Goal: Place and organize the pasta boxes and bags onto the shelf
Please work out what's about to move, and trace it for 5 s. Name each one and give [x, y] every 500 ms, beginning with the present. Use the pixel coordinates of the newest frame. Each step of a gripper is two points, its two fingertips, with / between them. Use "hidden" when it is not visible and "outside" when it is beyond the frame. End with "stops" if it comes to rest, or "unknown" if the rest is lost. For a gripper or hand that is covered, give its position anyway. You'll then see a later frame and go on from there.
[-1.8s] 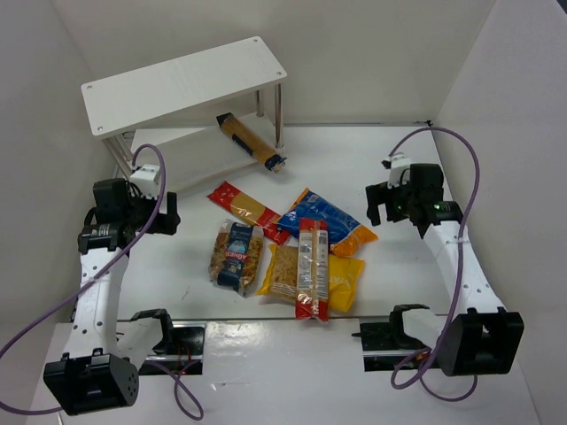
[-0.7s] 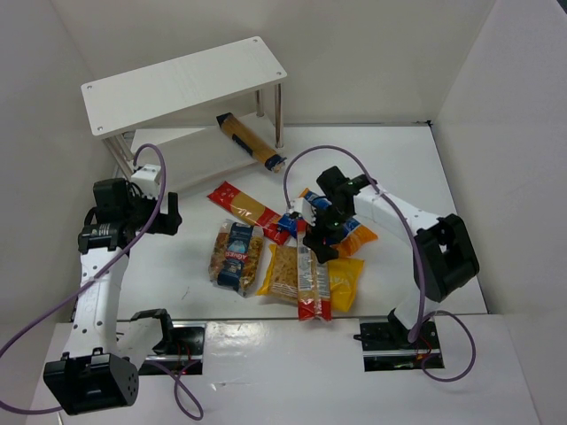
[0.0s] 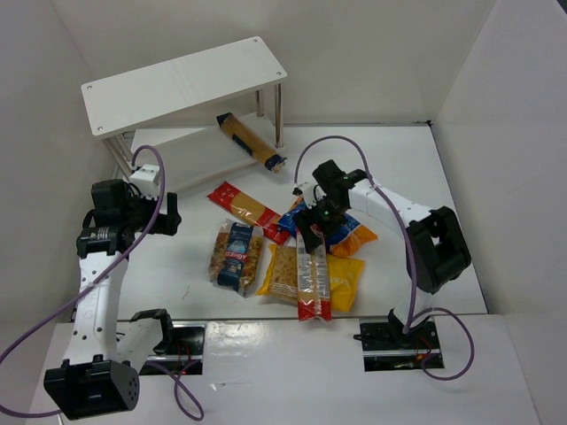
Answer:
red spaghetti packet: [313, 271] [311, 272] [308, 271] [307, 267] [297, 245] [280, 213] [266, 197] [261, 184] [255, 163] [253, 153] [252, 152]
robot's left gripper: [150, 212]/[180, 218] [150, 212]/[180, 218] [150, 212]/[180, 218] [150, 212]/[180, 218] [174, 210]/[200, 221] [209, 202]/[225, 222] [239, 209]/[247, 231] [244, 192]/[254, 208] [249, 182]/[257, 196] [256, 185]/[263, 195] [260, 182]/[266, 190]
robot's right gripper: [308, 251]/[327, 236] [301, 247]/[319, 236] [290, 249]/[308, 238] [283, 247]/[288, 243] [268, 206]/[273, 200] [272, 186]/[276, 181] [258, 166]/[260, 161] [253, 151]/[255, 146] [248, 126]/[250, 121] stops

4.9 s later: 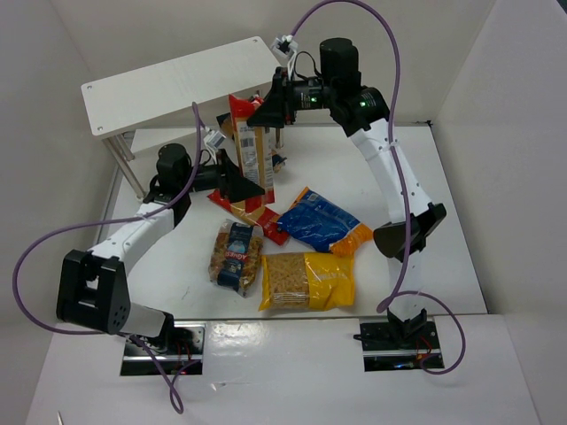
red spaghetti packet: [252, 152] [254, 152] [251, 158] [245, 169] [233, 184] [214, 197] [200, 192] [197, 181] [195, 174] [182, 168] [159, 173]
robot's left gripper: [259, 182]/[265, 191] [266, 185]/[269, 191] [266, 185]/[268, 188] [250, 199]/[254, 203] [224, 212]/[230, 216] [192, 215]/[199, 218] [192, 208]/[199, 212] [182, 195]/[189, 199] [187, 190]/[192, 195] [175, 180]/[180, 185] [146, 191]/[151, 195]
robot's right gripper: [246, 122]/[248, 118] [246, 122]/[247, 118] [249, 118]/[252, 114] [265, 129]/[275, 117] [290, 155]/[305, 138] [305, 178]/[323, 158] [310, 183]/[329, 164] [315, 185]/[333, 167] [318, 193]/[335, 175] stops

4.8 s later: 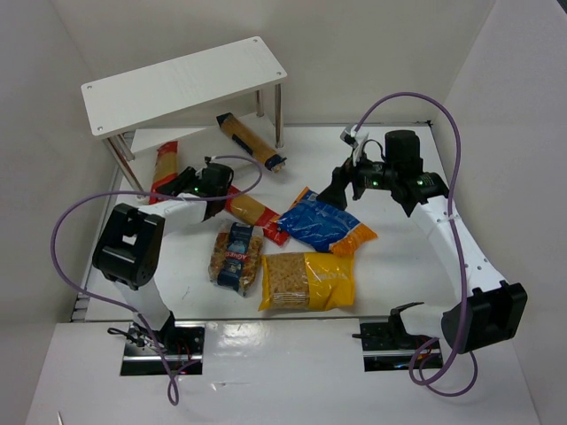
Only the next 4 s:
robot's left gripper: [156, 188]/[161, 193] [147, 196]/[151, 200] [149, 193]/[154, 196] [148, 186]/[160, 197] [153, 185]/[166, 198] [181, 191]/[194, 208] [206, 191]/[229, 212] [164, 205]/[193, 214] [164, 214]/[192, 220]
robot's right gripper: [317, 197]/[332, 177] [317, 199]/[331, 178] [317, 202]/[330, 179] [318, 203]/[330, 180] [318, 203]/[330, 180] [317, 204]/[329, 180] [320, 201]/[336, 181] [348, 201]/[375, 191] [379, 205]/[410, 202]

